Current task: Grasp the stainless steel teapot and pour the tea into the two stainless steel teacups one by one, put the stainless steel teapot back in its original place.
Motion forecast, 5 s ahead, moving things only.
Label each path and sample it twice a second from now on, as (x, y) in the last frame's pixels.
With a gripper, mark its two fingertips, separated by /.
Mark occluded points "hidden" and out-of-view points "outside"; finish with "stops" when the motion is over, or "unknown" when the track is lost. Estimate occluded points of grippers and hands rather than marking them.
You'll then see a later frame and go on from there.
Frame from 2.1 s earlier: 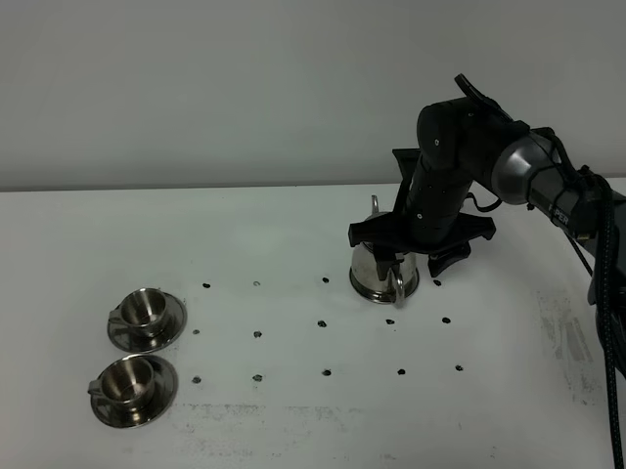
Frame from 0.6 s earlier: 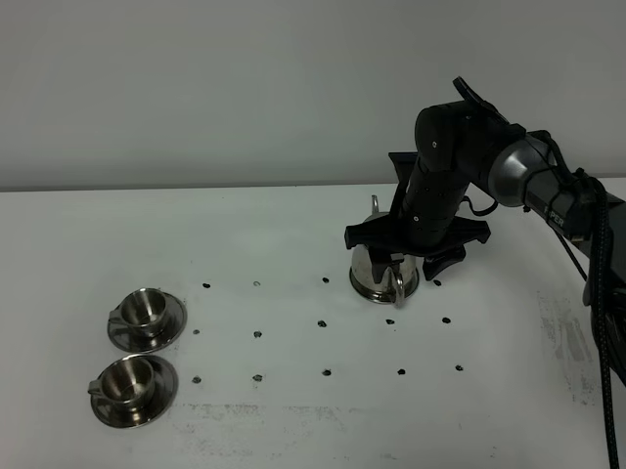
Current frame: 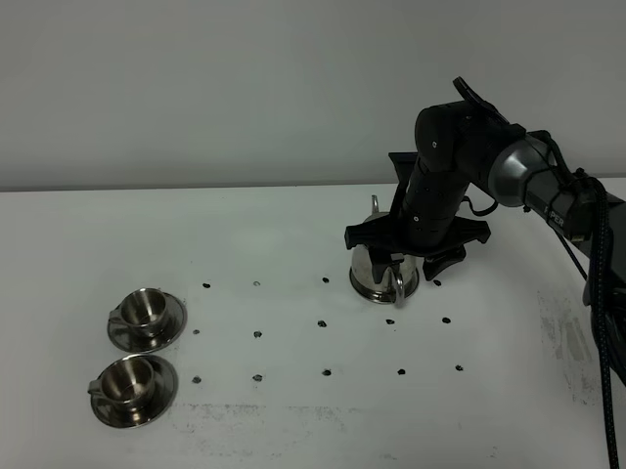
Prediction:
stainless steel teapot: (383, 255) (383, 255) (383, 255) (383, 254) (385, 254) (387, 253) (389, 252) (387, 245) (378, 226) (359, 203) (323, 182)
black robot gripper: (378, 282)/(427, 279) (379, 288)/(428, 285) (379, 288)/(427, 285) (388, 288)/(419, 286) (395, 288)/(413, 287) (397, 288)/(411, 286) (399, 287)/(413, 286) (398, 280)/(412, 278) (392, 262)/(405, 260) (374, 243)/(388, 241) (340, 227)/(353, 223)

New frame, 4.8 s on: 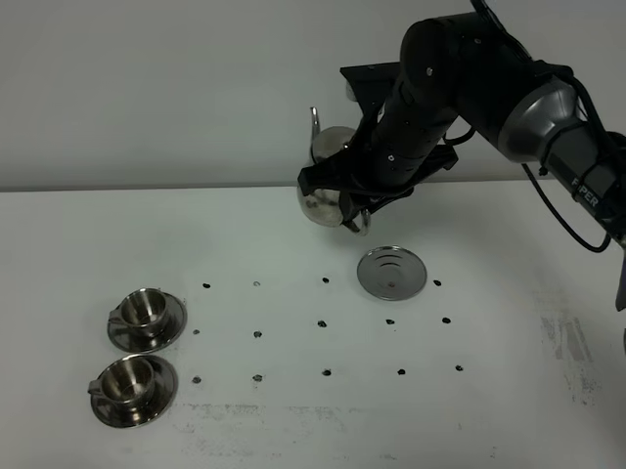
stainless steel teapot: (334, 176) (304, 197) (357, 243) (320, 283) (262, 322) (228, 348) (217, 364) (218, 381) (216, 376) (211, 366) (209, 362)
black robot gripper: (349, 220)/(363, 217) (323, 242)/(337, 238) (383, 289)/(396, 284) (350, 330)/(362, 323) (296, 369)/(307, 360) (265, 391)/(276, 382) (264, 397)/(273, 387) (269, 405)/(275, 394) (268, 395)/(274, 384) (266, 383)/(272, 373) (264, 377)/(269, 366)

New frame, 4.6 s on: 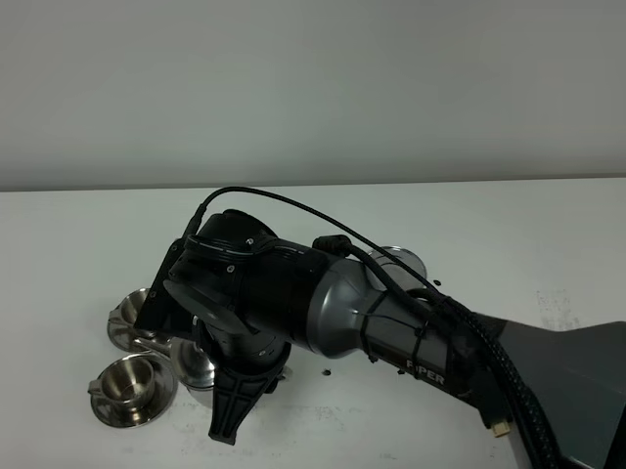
stainless steel teapot: (210, 363) (209, 362) (208, 361) (210, 360) (209, 350) (206, 346) (204, 347) (201, 348) (200, 346) stops
black robot gripper: (265, 381)/(271, 370) (263, 375)/(268, 365) (262, 370)/(266, 359) (263, 364)/(267, 353) (263, 350)/(266, 340) (261, 343)/(262, 332) (257, 340)/(258, 330) (254, 338)/(253, 327) (253, 333)/(252, 322) (253, 327)/(251, 316) (253, 325)/(251, 315)

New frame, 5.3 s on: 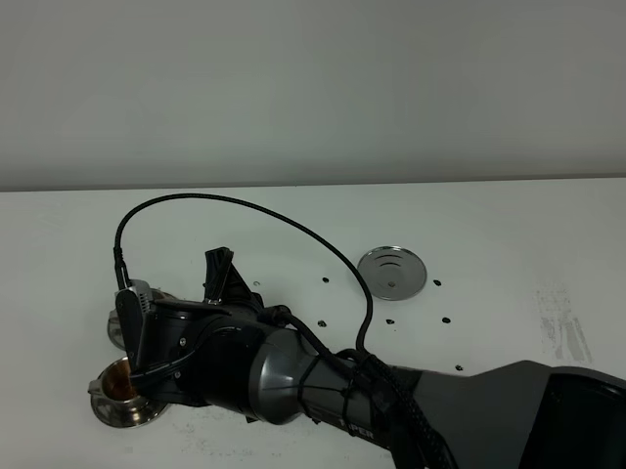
stainless steel teapot: (199, 341) (198, 340) (198, 339) (197, 339) (198, 341) (199, 343) (199, 343) (199, 344) (194, 340) (189, 333) (185, 327)
black robot gripper: (252, 324)/(250, 314) (252, 323)/(250, 312) (252, 322)/(250, 311) (252, 322)/(250, 311) (254, 324)/(251, 313) (255, 326)/(252, 316) (255, 326)/(252, 316) (256, 328)/(253, 317) (250, 324)/(247, 314) (245, 326)/(245, 316) (242, 332)/(245, 321)

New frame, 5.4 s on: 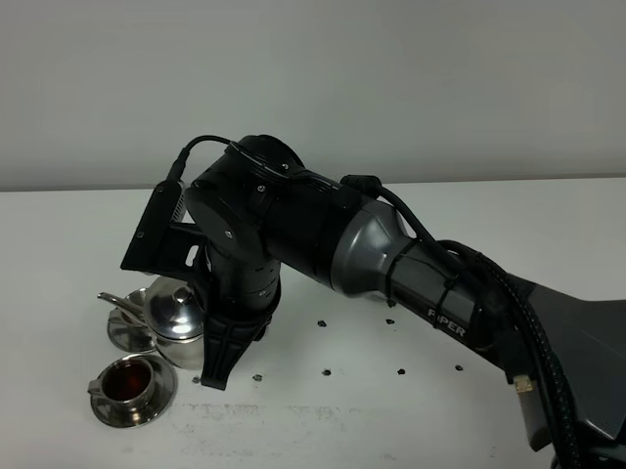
stainless steel teapot: (181, 320) (224, 352) (226, 376) (227, 381) (228, 385) (240, 364) (235, 319) (224, 276) (222, 276) stops
black robot gripper: (240, 337)/(245, 326) (270, 379)/(276, 369) (268, 406)/(276, 397) (268, 411)/(276, 401) (268, 413)/(276, 404) (280, 391)/(288, 381) (279, 345)/(286, 335) (272, 300)/(277, 291) (270, 297)/(275, 287) (267, 293)/(273, 283) (264, 290)/(269, 280)

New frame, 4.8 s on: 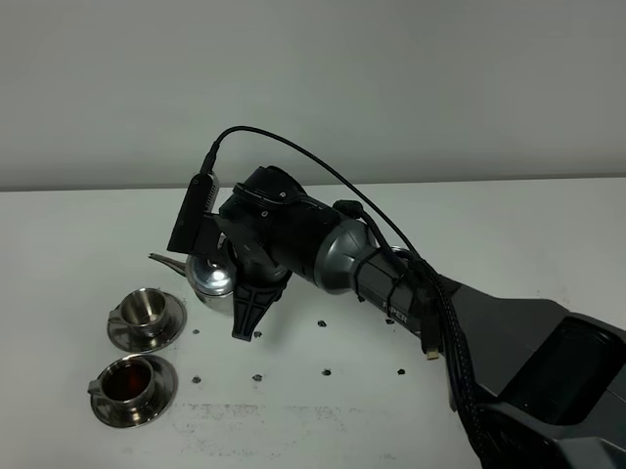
stainless steel teapot: (220, 275) (212, 280) (208, 282) (208, 279) (211, 274) (206, 280) (197, 286) (194, 282) (197, 285) (200, 293) (199, 294)
black robot gripper: (266, 290)/(271, 280) (260, 290)/(264, 280) (256, 287)/(260, 278) (257, 280)/(259, 270) (260, 272)/(262, 262) (255, 278)/(256, 268) (247, 280)/(247, 270) (244, 274)/(243, 264) (247, 277)/(246, 267) (251, 283)/(248, 274) (249, 284)/(246, 275)

